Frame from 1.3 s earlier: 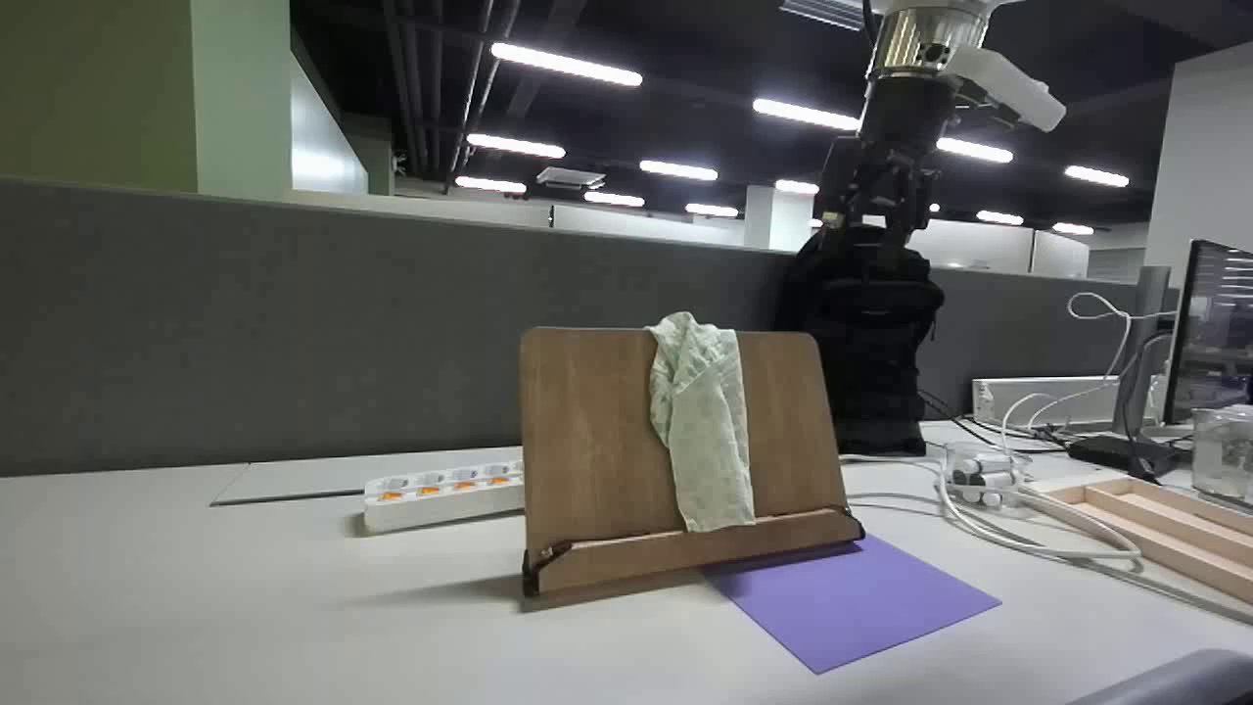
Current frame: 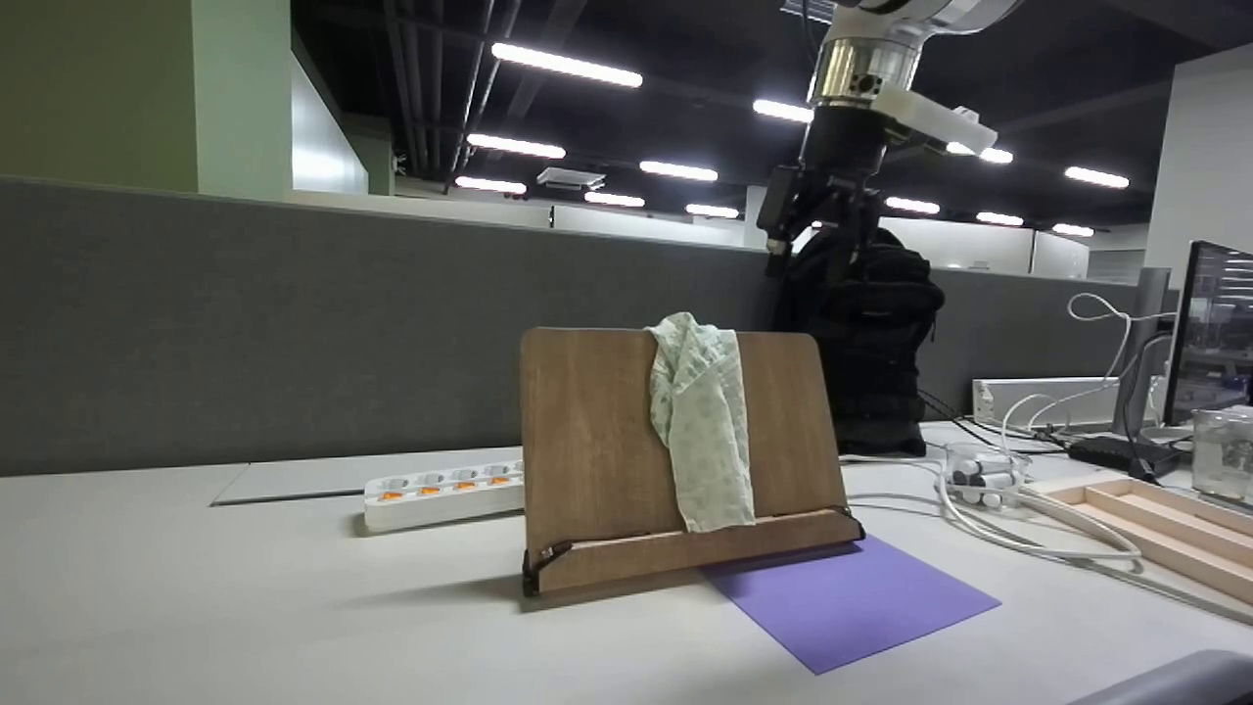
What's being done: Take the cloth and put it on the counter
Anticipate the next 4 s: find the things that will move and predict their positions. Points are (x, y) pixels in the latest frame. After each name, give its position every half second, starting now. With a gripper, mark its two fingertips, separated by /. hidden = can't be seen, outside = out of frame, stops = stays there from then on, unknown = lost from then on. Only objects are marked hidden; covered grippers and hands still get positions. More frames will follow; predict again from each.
floral cloth: (703, 417) (700, 418) (697, 419) (693, 420) (699, 418) (750, 445) (824, 527) (830, 596) (805, 629)
gripper: (830, 282)/(777, 278) (764, 311)/(709, 313) (726, 339)/(678, 343) (693, 345)/(673, 346) (710, 349)/(709, 349) (792, 345)/(792, 344) (851, 388)/(851, 388) (811, 407)/(809, 407) (821, 407)/(796, 412)

